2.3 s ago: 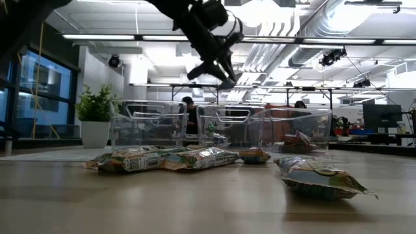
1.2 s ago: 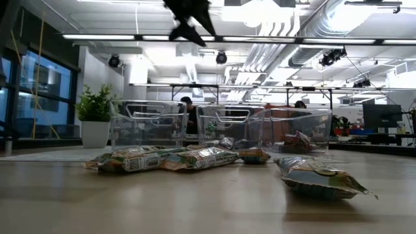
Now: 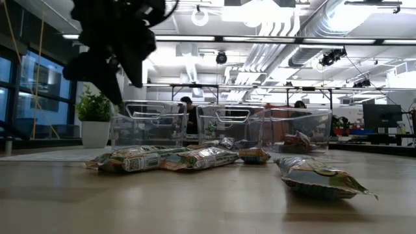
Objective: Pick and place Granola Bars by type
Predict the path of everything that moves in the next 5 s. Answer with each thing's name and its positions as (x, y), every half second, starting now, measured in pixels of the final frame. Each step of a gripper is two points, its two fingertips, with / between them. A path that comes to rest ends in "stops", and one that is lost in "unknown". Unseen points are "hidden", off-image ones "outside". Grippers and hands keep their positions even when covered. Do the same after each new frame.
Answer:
green-wrapped granola bar: (122, 157) (122, 157) (122, 157) (124, 157) (127, 147) (138, 101) (151, 70) (150, 101) (144, 143) stops
robot's left gripper: (119, 104)/(138, 89) (132, 137)/(149, 135) (142, 143)/(160, 142) (137, 161)/(154, 162) (138, 162)/(147, 162) (144, 106)/(150, 103) (151, 72)/(156, 70) (152, 94)/(157, 92) (157, 86)/(169, 78) (144, 70)/(161, 58) (131, 128)/(151, 121)

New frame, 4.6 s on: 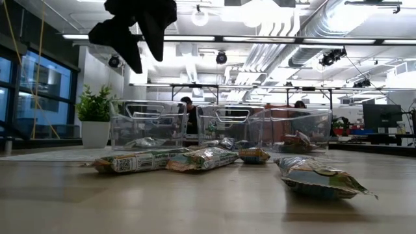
green-wrapped granola bar: (140, 161) (140, 161) (140, 161) (140, 161) (140, 150) (140, 93) (156, 83) (154, 102) (156, 116) (159, 129) (163, 142)
robot's left gripper: (141, 74)/(159, 62) (136, 138)/(156, 130) (137, 155)/(157, 148) (136, 167)/(153, 163) (139, 171)/(150, 169) (137, 104)/(146, 100) (154, 85)/(162, 83) (150, 102)/(157, 101) (156, 98)/(169, 92) (168, 72)/(185, 61) (179, 114)/(202, 102)

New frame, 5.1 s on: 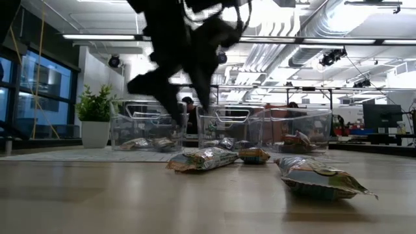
green-wrapped granola bar: (203, 159) (203, 159) (203, 159) (204, 160) (204, 160) (197, 155) (182, 112) (163, 79) (158, 96) (162, 119) (166, 142)
robot's left gripper: (180, 125)/(205, 113) (187, 149)/(214, 139) (193, 156)/(219, 150) (196, 162)/(223, 156) (194, 175)/(222, 171) (196, 181)/(209, 180) (188, 117)/(197, 114) (161, 73)/(168, 72) (155, 98)/(160, 98) (161, 102)/(170, 101) (183, 93)/(197, 88)

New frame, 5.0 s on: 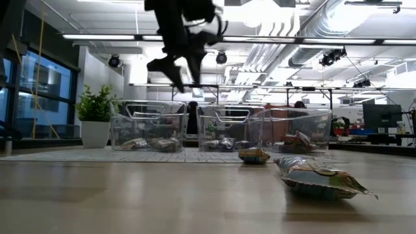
robot's left gripper: (183, 93)/(197, 88) (214, 103)/(234, 92) (224, 146)/(246, 138) (241, 117)/(261, 105) (151, 69)/(167, 59) (120, 22)/outside (79, 11)/outside (89, 56)/(62, 35) (85, 54)/(57, 33) (88, 53)/(63, 32) (88, 58)/(65, 38)
robot's right gripper: outside outside outside outside outside outside outside (240, 52)/(261, 56) (239, 80)/(269, 80) (240, 132)/(275, 138) (228, 143)/(261, 153)

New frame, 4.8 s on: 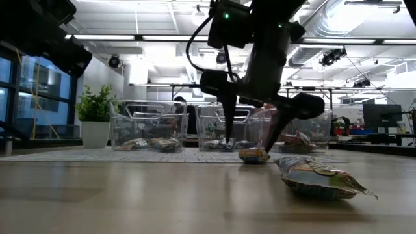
green and orange granola bar: (254, 155) (254, 155) (254, 155) (252, 155) (229, 134) (191, 85) (170, 72) (151, 106) (141, 141) stops
robot's left gripper: (88, 55)/(65, 35) (89, 58)/(66, 38) (88, 59)/(66, 39) (87, 61)/(65, 42) (87, 62)/(65, 43) (89, 62)/(67, 43) (89, 62)/(67, 43) (89, 64)/(69, 45) (88, 67)/(67, 48) stops
robot's right gripper: (228, 143)/(262, 153) (235, 146)/(265, 153) (236, 154)/(259, 160) (238, 162)/(258, 166) (227, 146)/(237, 149) (176, 71)/(183, 77) (169, 57)/(174, 62) (151, 90)/(156, 94) (146, 83)/(157, 93) (178, 29)/(189, 40) (273, 17)/(304, 27)

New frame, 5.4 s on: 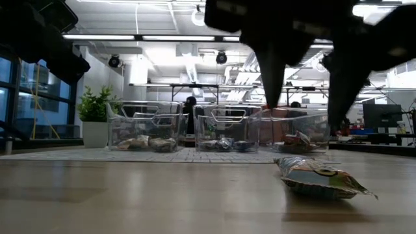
green and orange granola bar: (320, 177) (320, 177) (321, 177) (253, 142) (167, 97) (167, 94) (166, 91) (159, 107) (147, 135) stops
robot's left gripper: (86, 68)/(65, 49) (85, 71)/(64, 52) (85, 71)/(64, 53) (86, 71)/(65, 53) (86, 71)/(65, 52) (85, 70)/(64, 52) (86, 71)/(65, 52) (90, 71)/(71, 53) (99, 61)/(88, 48) (92, 31)/(83, 14) (100, 29)/(93, 15)
robot's right gripper: (276, 100)/(330, 115) (267, 142)/(318, 156) (275, 164)/(322, 175) (266, 164)/(292, 172) (177, 90)/(191, 100) (155, 29)/(161, 36) (170, 54)/(176, 61) (165, 48)/(174, 59) (177, 25)/(179, 28) outside outside

